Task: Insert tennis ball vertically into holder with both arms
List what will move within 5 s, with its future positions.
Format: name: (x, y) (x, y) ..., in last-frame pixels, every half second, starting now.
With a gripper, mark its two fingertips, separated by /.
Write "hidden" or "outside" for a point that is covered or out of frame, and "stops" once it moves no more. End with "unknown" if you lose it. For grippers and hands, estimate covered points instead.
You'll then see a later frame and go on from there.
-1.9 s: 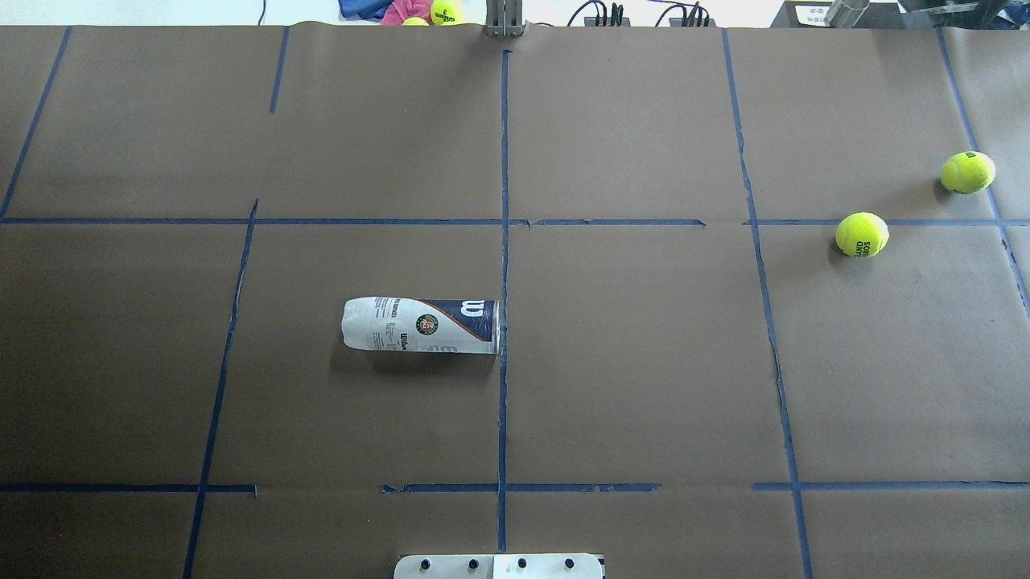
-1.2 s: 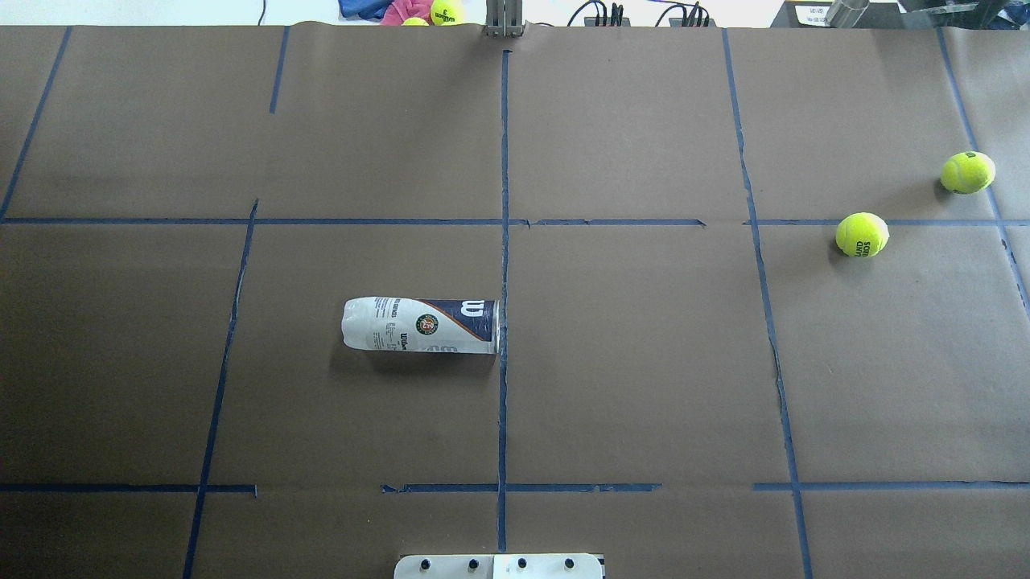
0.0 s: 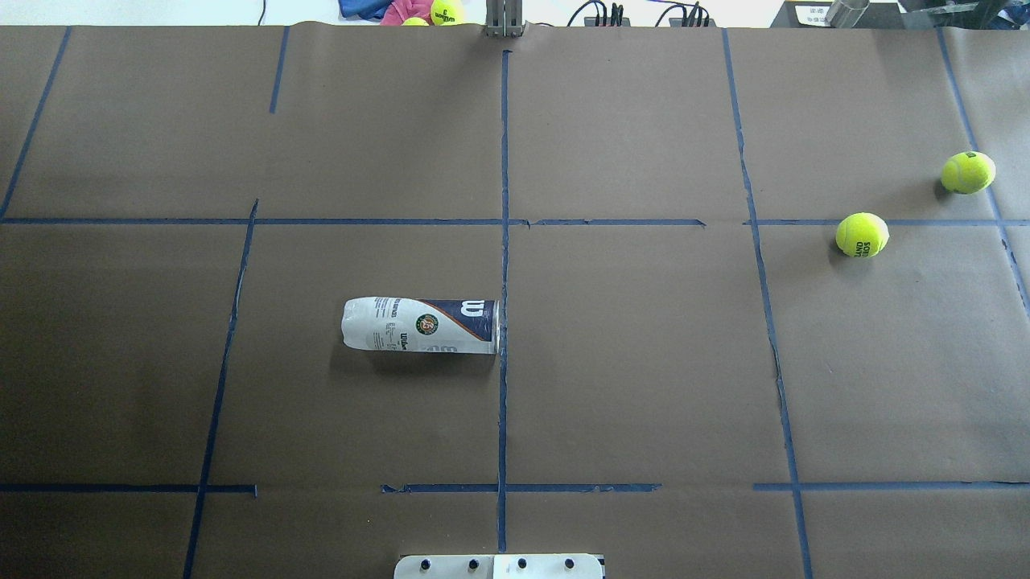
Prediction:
robot's left gripper: outside (131, 83)/(165, 131) (326, 132)/(350, 190) (430, 198)/(449, 262) (458, 244)/(462, 310) (468, 277)/(468, 341) (472, 287)/(474, 349) (471, 295)/(475, 355) (477, 300)/(481, 358) (478, 303)/(481, 355) (495, 289)/(499, 337)

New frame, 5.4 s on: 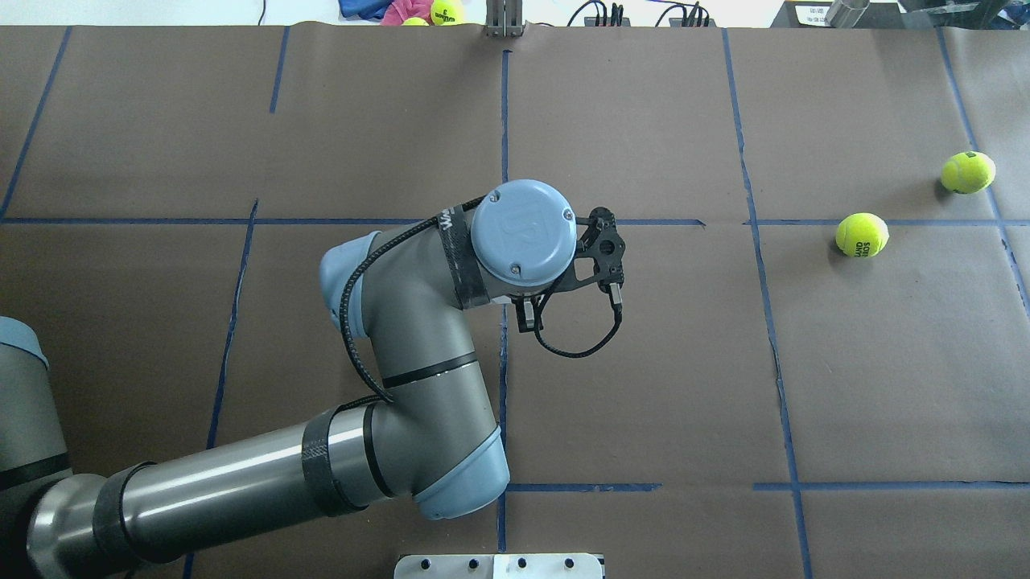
tennis ball can: (463, 285) (517, 253) (571, 221) (571, 201) (522, 204) (487, 222) (486, 237) stops
robot's left gripper: (527, 237)/(536, 290) (585, 189)/(606, 246) (624, 163)/(654, 221) (577, 146)/(610, 202) (512, 156)/(544, 203) (485, 177)/(515, 219) (484, 194)/(514, 236) stops
robot's right gripper: outside outside outside outside outside outside outside outside (995, 212)/outside (917, 215)/(962, 194) (880, 226)/(923, 202)

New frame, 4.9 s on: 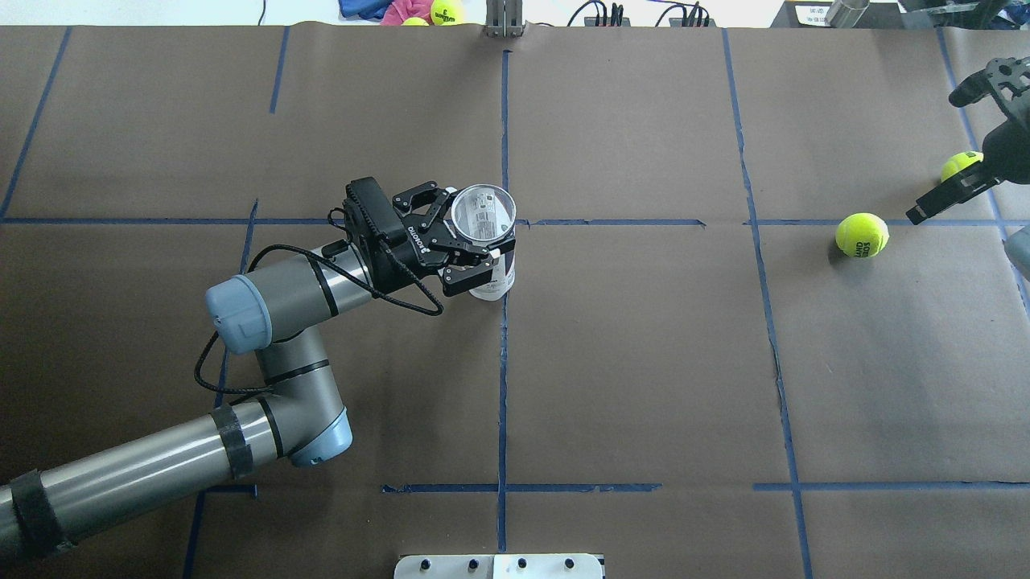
yellow tennis ball: (861, 235) (861, 235) (861, 235) (861, 235) (862, 233) (835, 207) (757, 166) (644, 137) (517, 151) (467, 183) (475, 207)
robot's right gripper: (889, 225)/(932, 201) (858, 234)/(900, 208) (844, 250)/(885, 224) (831, 256)/(870, 230) (830, 247)/(859, 228) (806, 222)/(839, 206) (732, 164)/(772, 160) (613, 131)/(664, 136) (475, 140)/(531, 151) (440, 180)/(494, 188) (454, 191)/(506, 198)

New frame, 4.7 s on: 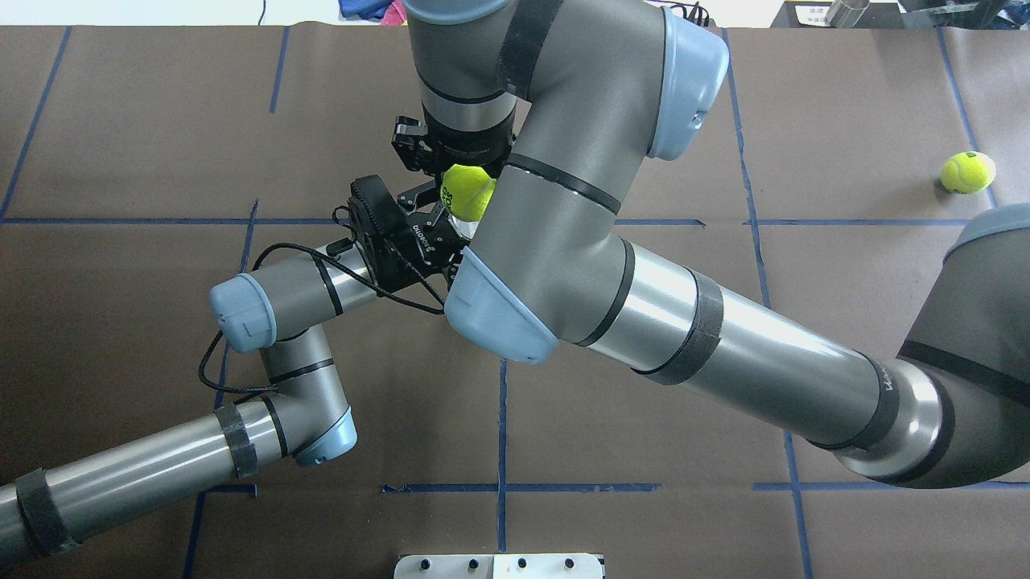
yellow tennis ball: (470, 191) (478, 219) hidden (481, 270) stops
robot's right gripper: (448, 187)/(500, 194) (452, 191)/(513, 199) (445, 187)/(521, 197) (492, 156)/(568, 162) (593, 121)/(666, 119) (707, 108)/(773, 96) (830, 120)/(888, 98) (920, 120)/(968, 93) (946, 158)/(987, 129) (950, 184)/(990, 155) (942, 201)/(982, 171)

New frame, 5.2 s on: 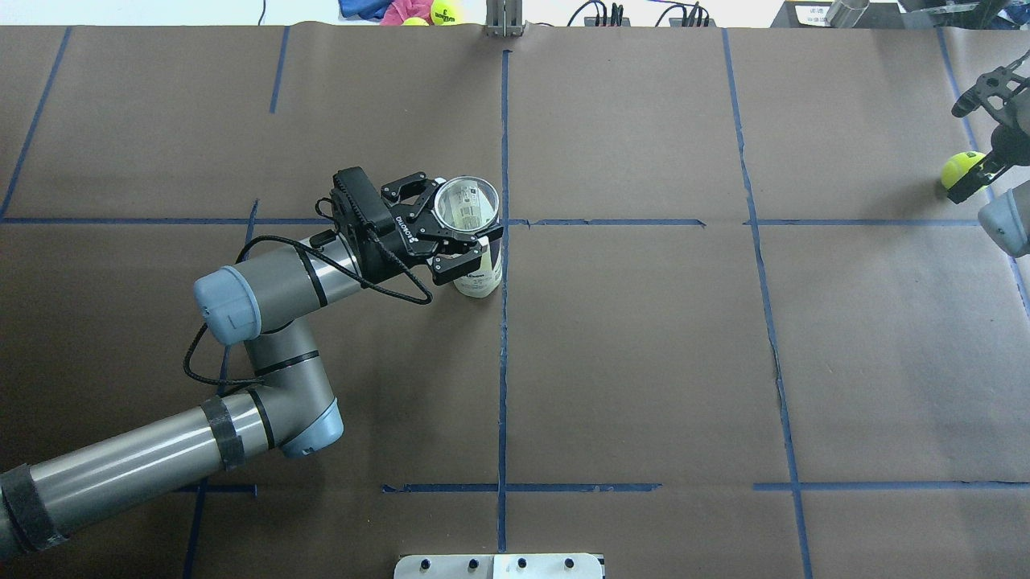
yellow tennis ball: (967, 172) (943, 143) (918, 114) (861, 101) (730, 124) (561, 158) (481, 171) (473, 187) (470, 203) (473, 235) (472, 238)
robot's right gripper: (942, 204)/(981, 173) (936, 186)/(964, 165) (901, 141)/(931, 124) (818, 121)/(856, 112) (674, 148)/(724, 146) (507, 168)/(562, 172) (449, 185)/(503, 188) (445, 193)/(498, 195) (441, 198)/(501, 200) (432, 195)/(509, 198) (487, 161)/(562, 159)

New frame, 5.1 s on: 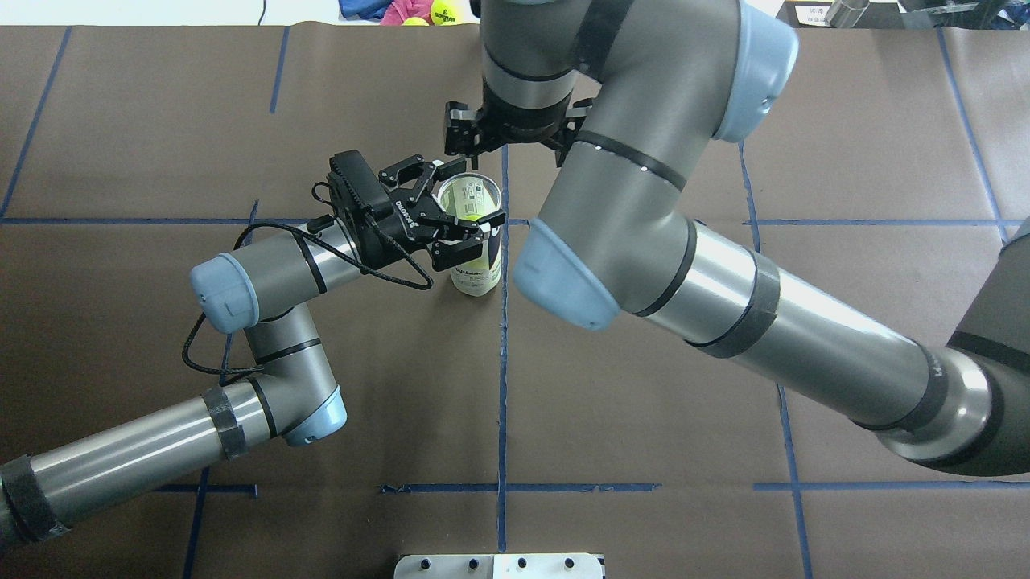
robot's left gripper: (469, 161)/(505, 210) (465, 121)/(505, 173) (434, 53)/(483, 103) outside/(381, 28) outside/(264, 9) (46, 11)/(108, 46) outside outside outside outside outside
robot's right gripper: (500, 156)/(576, 152) (656, 101)/(725, 88) (854, 83)/(913, 60) (1023, 108)/outside outside outside outside outside outside outside outside

